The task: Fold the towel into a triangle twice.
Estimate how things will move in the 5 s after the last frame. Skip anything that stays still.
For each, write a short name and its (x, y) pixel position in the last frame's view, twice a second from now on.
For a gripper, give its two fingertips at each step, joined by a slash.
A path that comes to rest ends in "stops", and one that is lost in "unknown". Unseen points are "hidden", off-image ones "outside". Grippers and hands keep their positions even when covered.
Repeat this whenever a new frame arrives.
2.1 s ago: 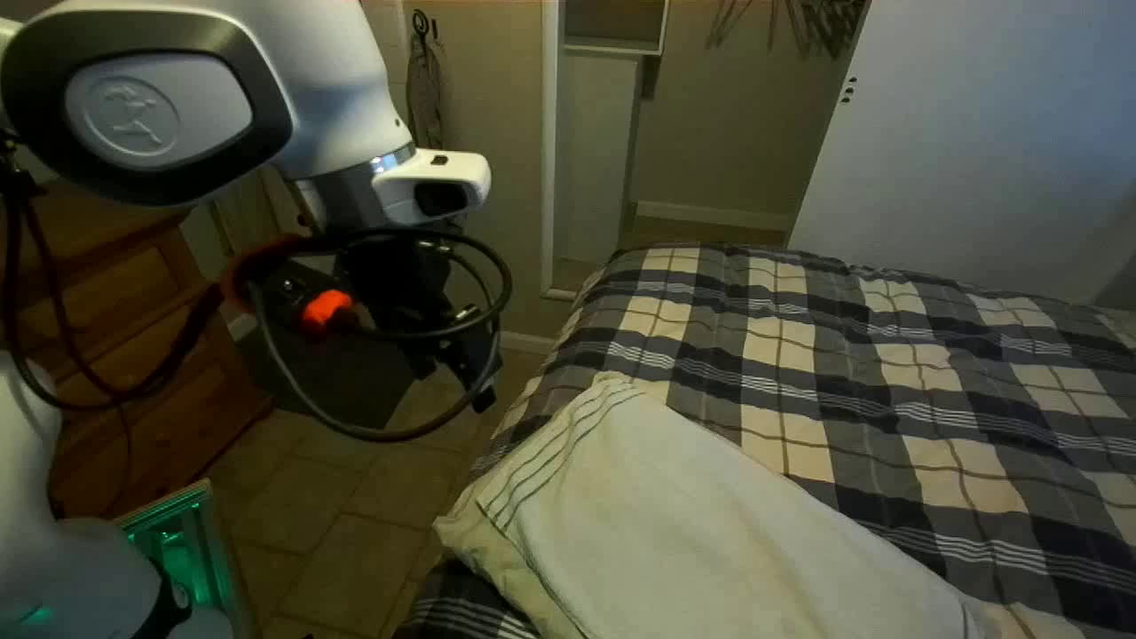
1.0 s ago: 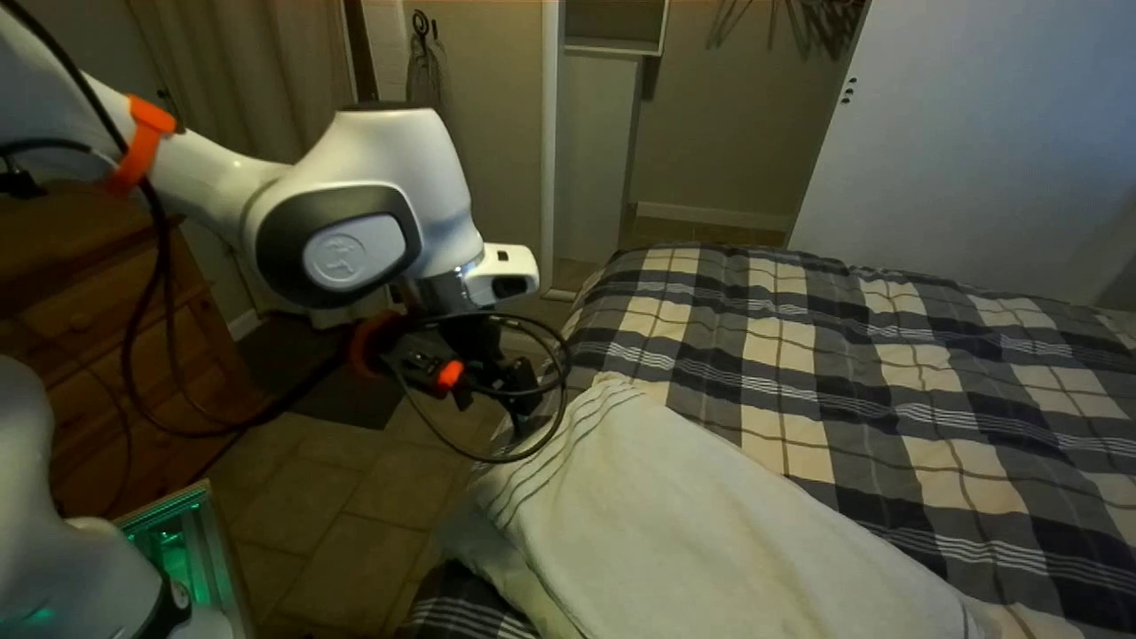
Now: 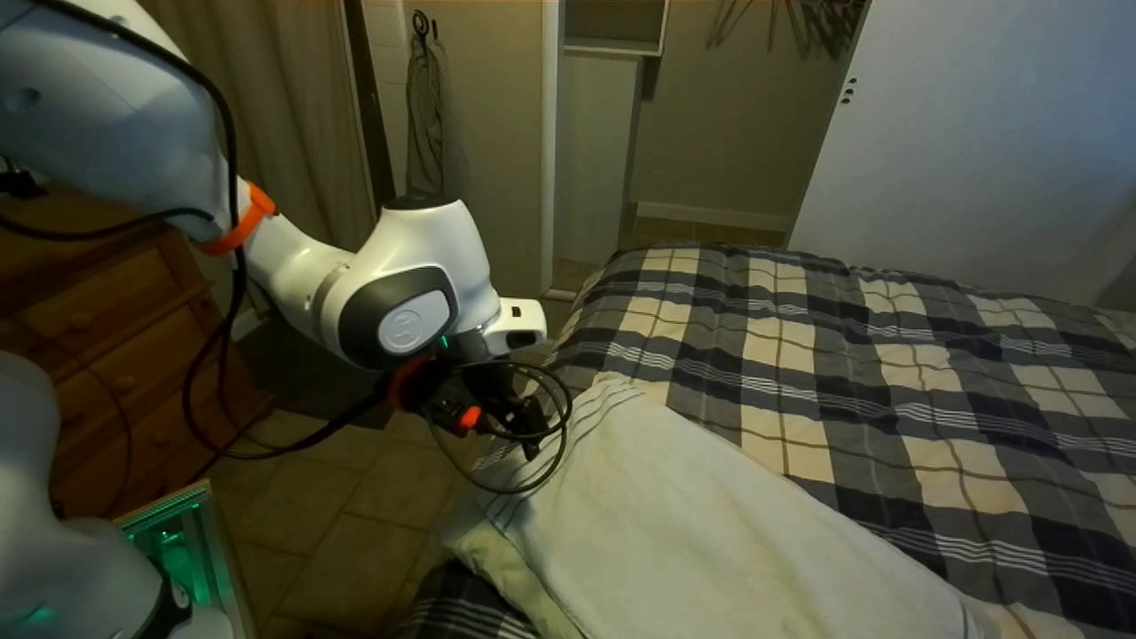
gripper: (534, 453)/(488, 431) (519, 464)/(476, 442) (503, 497)/(462, 474) (514, 499)/(475, 478) (516, 510)/(477, 489) (518, 514)/(488, 497) (511, 510)/(502, 505) (518, 496)/(514, 494) (524, 493)/(514, 489) (530, 487)/(517, 481) (534, 483)/(532, 482)

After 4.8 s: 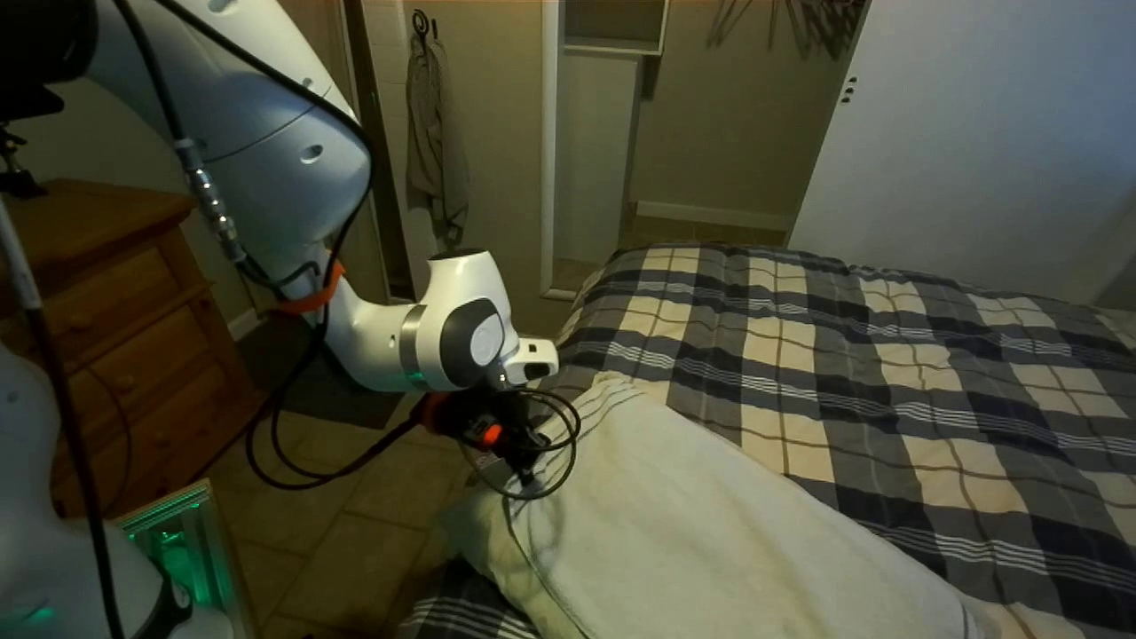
white towel with stripes: (706, 554) (708, 554) (708, 554) (709, 554) (718, 555) (734, 559) (741, 560) (744, 561) (751, 563) (776, 568) (798, 572)
gripper: (528, 480)/(526, 479) (542, 489)/(539, 487) (539, 489)/(536, 489) (542, 489)/(539, 488) (588, 491)/(585, 490) (664, 510)/(661, 509) (683, 514)/(679, 512) (683, 514)/(679, 512) (708, 522)/(703, 521) (792, 544)/(787, 543) (870, 571)/(863, 570)

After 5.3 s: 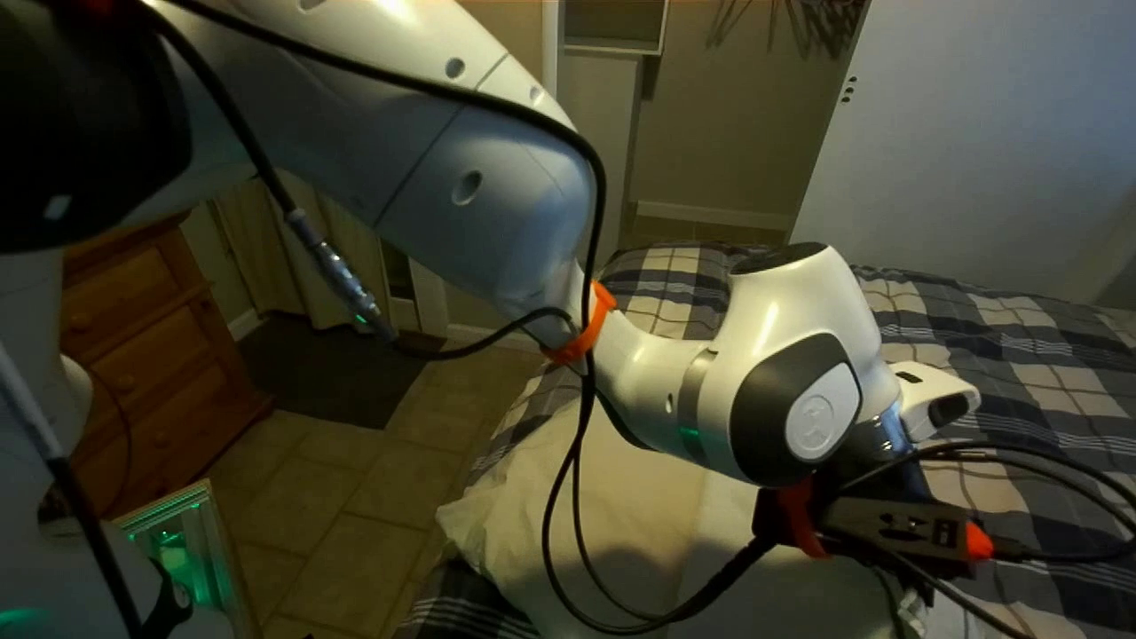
white towel with stripes: (813, 575) (818, 577) (820, 577) (827, 581) stops
gripper: (925, 596)/(918, 594) (951, 601)/(943, 599) (962, 604)/(955, 603) (1013, 610)/(1005, 609) (1036, 619)/(1028, 619) (1063, 623)/(1055, 622) (1040, 610)/(1033, 609) (1053, 622)/(1045, 622) (1058, 615)/(1026, 611) (1100, 607)/(1006, 594) (1101, 637)/(978, 600)

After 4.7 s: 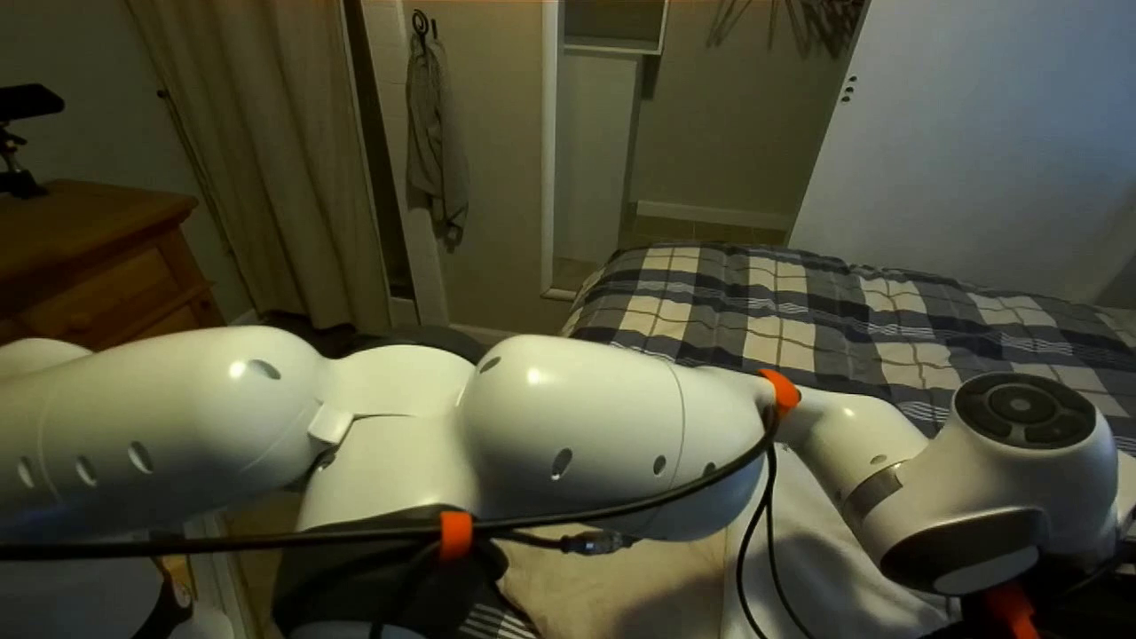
gripper: (1108, 613)/(995, 595) outside/(965, 596) outside/(917, 606) outside outside outside outside outside outside outside outside

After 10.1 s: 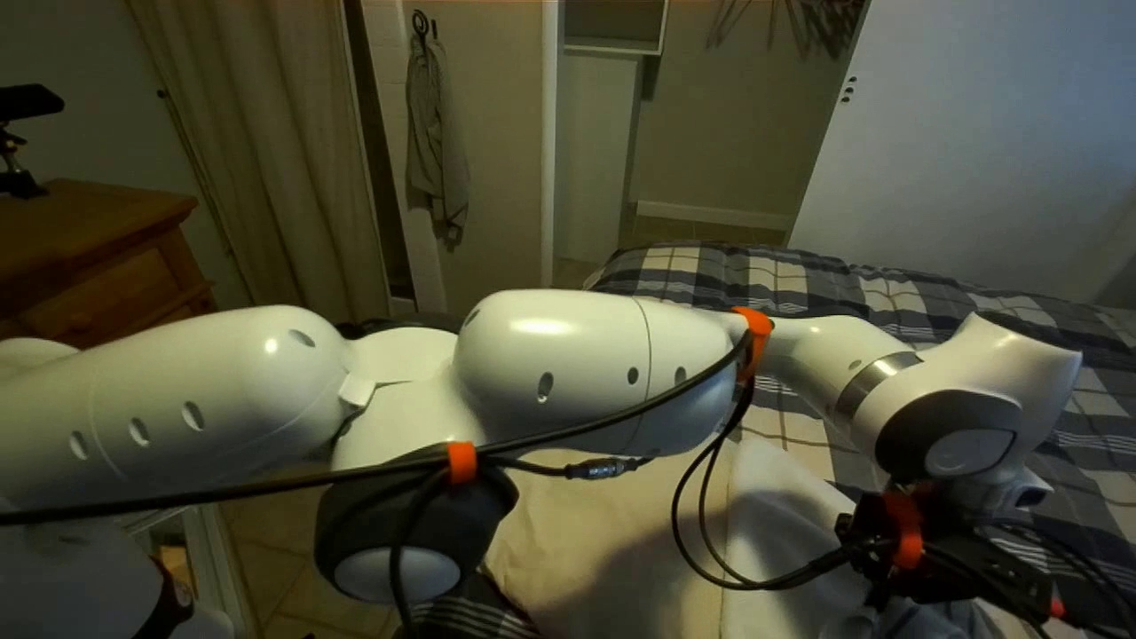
gripper: (878, 612)/(874, 610) (867, 583)/(852, 576) (941, 607)/(875, 568) outside/(865, 592) outside/(832, 580) outside/(844, 580) outside/(842, 585) (896, 636)/(849, 598) (879, 618)/(871, 612) (889, 624)/(871, 609) (883, 613)/(878, 609)

